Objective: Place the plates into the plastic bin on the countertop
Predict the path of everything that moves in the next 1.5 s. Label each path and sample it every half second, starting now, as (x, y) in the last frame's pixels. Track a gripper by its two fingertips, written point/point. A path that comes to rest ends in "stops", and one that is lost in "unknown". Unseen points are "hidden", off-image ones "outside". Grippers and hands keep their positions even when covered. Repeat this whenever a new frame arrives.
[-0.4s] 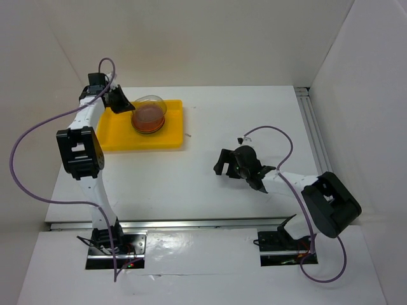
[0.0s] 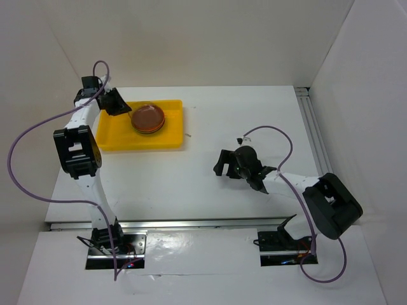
robot's left gripper: (127, 111)/(131, 108) (119, 110)/(133, 100) (133, 98)/(158, 93) (120, 160)/(143, 157)
robot's right gripper: (215, 168)/(232, 170) (214, 167)/(232, 168) (218, 143)/(241, 140) (248, 145)/(273, 143)

